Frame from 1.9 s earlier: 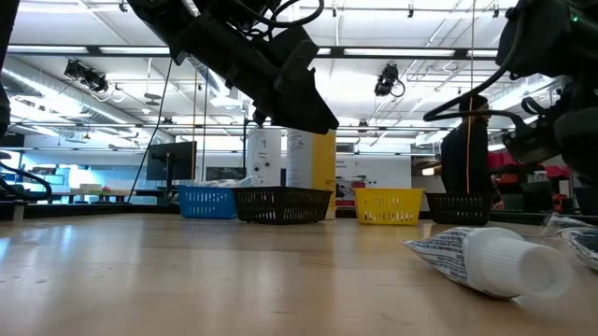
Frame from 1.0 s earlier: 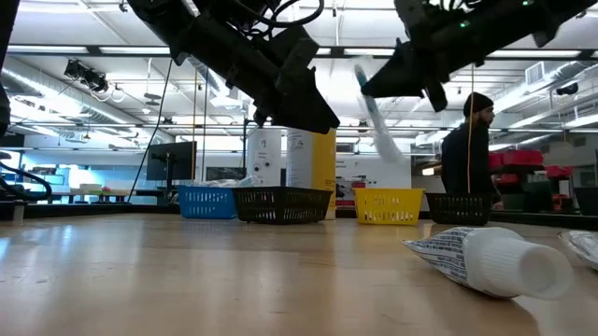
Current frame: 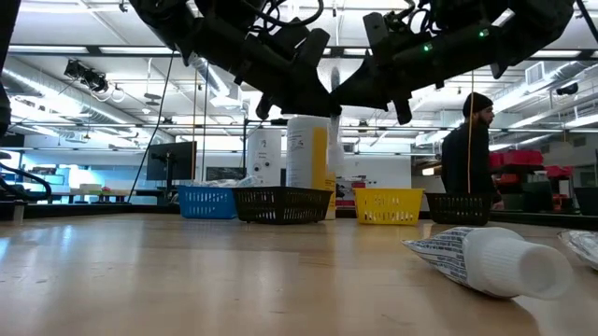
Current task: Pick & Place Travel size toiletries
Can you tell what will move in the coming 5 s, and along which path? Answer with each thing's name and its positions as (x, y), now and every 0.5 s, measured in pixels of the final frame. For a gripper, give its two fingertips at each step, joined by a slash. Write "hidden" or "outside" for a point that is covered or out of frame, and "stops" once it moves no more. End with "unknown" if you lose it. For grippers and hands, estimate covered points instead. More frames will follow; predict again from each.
toothbrush in clear wrapper: (335, 123) (301, 135) (253, 113) (224, 158) (225, 167) (226, 175) (227, 181) stops
robot's left gripper: (336, 113)/(339, 111) (310, 132)/(311, 132) (250, 112)/(251, 112) (222, 160)/(223, 160) (218, 180)/(220, 180) (220, 176)/(229, 178) (238, 149)/(248, 147) (300, 75)/(305, 65) (302, 66)/(305, 54) (302, 63)/(305, 49) (304, 90)/(308, 79)
robot's right gripper: (332, 96)/(333, 98) (339, 120)/(342, 124) (340, 124)/(343, 128) (339, 123)/(342, 127) (339, 122)/(342, 127) (339, 122)/(342, 127) (339, 122)/(342, 126) (339, 122)/(342, 126) (339, 122)/(342, 126) (339, 122)/(342, 126) (343, 131)/(346, 136)

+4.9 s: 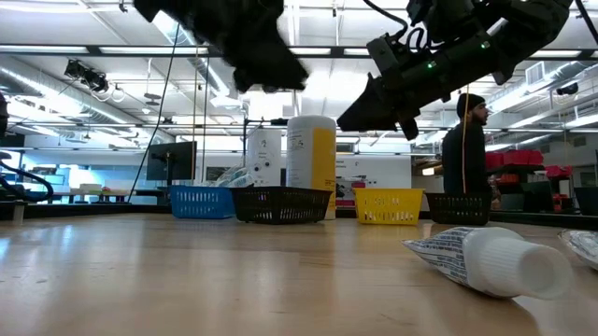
robot's left gripper: (307, 81)/(310, 69) (306, 106)/(310, 97) stops
robot's right gripper: (339, 122)/(342, 126) (456, 165)/(456, 176) (412, 167)/(413, 176) (425, 100)/(414, 112) (477, 57)/(457, 70) (552, 101)/(522, 109) (535, 53)/(504, 63) (502, 26)/(475, 37) outside/(470, 11) (454, 25)/(435, 35) (448, 19)/(430, 31)

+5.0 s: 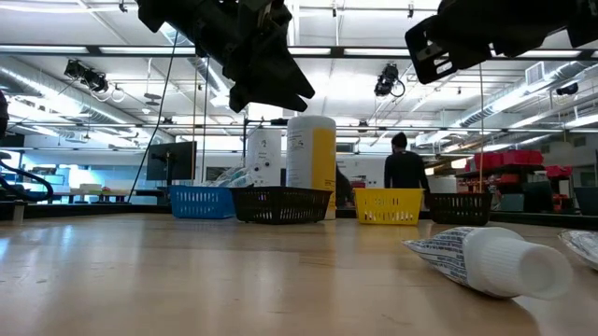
small printed toiletry tube: (592, 250) (592, 250) (592, 250) (592, 252) (591, 253) (588, 255) (489, 198) (339, 113) (318, 119) (316, 122) (313, 125)
white toothpaste tube with red end: (490, 262) (490, 262) (490, 262) (490, 262) (490, 262) (490, 262) (480, 260) (461, 257) stops
robot's left gripper: (305, 107)/(312, 95) (305, 107)/(312, 95) (305, 107)/(312, 95) (305, 107)/(312, 95) (305, 107)/(312, 95) (305, 107)/(312, 95) (290, 84)/(296, 70) (257, 24)/(260, 11) (270, 43)/(276, 33) (286, 57)/(292, 48) (301, 110)/(307, 107)
robot's right gripper: (448, 19)/(430, 31) (416, 27)/(404, 37) (423, 48)/(401, 66) outside/(508, 83) outside/(558, 259) outside/(562, 274) (451, 221)/(434, 216) (332, 91)/(334, 90) (320, 121)/(322, 122) stops

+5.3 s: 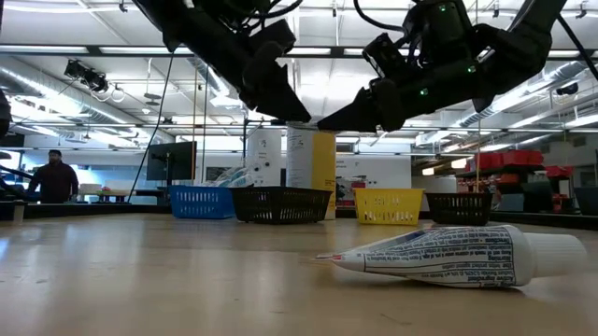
small printed toiletry tube: (311, 127) (310, 127) (309, 125) (310, 124) (310, 124) (294, 141) (282, 170) (280, 197) hidden hidden hidden
robot's left gripper: (304, 123)/(308, 120) (307, 122)/(311, 119) (303, 124)/(306, 125) (305, 121)/(306, 124) (305, 122)/(305, 124) (294, 134)/(295, 135) (275, 156)/(278, 156) (275, 168)/(281, 167) (259, 95)/(264, 90) (249, 88)/(255, 81) (215, 120)/(221, 113)
robot's right gripper: (320, 125)/(321, 125) (323, 131)/(324, 130) (320, 121)/(321, 122) (318, 119)/(320, 120) (318, 118)/(320, 120) (320, 124)/(323, 126) (321, 130)/(324, 132) (322, 132)/(324, 134) (314, 101)/(312, 108) (434, 84)/(419, 105) (482, 202)/(458, 211)

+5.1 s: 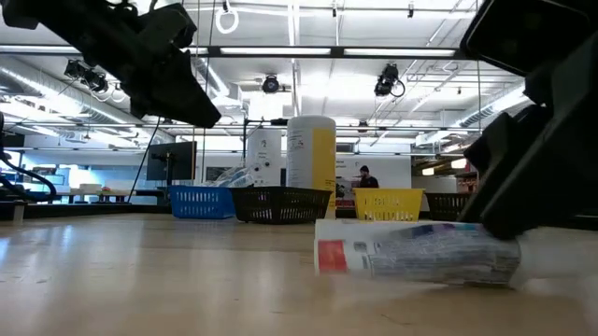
white toothpaste tube with red end: (450, 252) (430, 201) (410, 151) (395, 145) (385, 168) (383, 191) (386, 210) stops
robot's left gripper: (213, 123)/(218, 117) (214, 122)/(219, 116) (214, 121)/(219, 116) (214, 121)/(220, 116) (214, 121)/(220, 116) (214, 119)/(220, 115) (224, 62)/(230, 58) (174, 36)/(174, 36) (146, 65)/(146, 65) (149, 43)/(149, 43) (148, 41)/(148, 41)
robot's right gripper: (494, 216)/(467, 225) (569, 256)/(517, 259) (529, 233)/(499, 233) (390, 96)/(392, 94) (386, 164)/(391, 163) (388, 183)/(394, 181) (356, 130)/(360, 133) (423, 36)/(423, 36) (466, 66)/(466, 66) (479, 55)/(478, 55) (490, 42)/(490, 42)

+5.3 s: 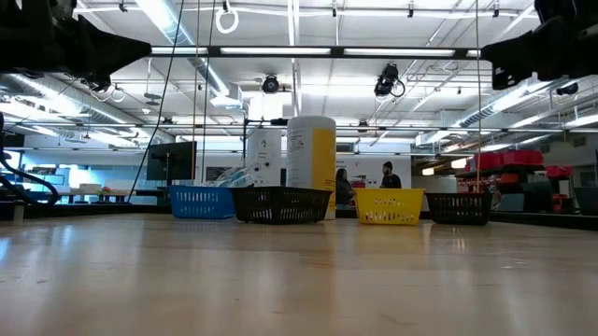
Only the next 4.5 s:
robot's right gripper: (484, 52)/(483, 52) (475, 77)/(475, 77) (475, 85)/(475, 85) stops

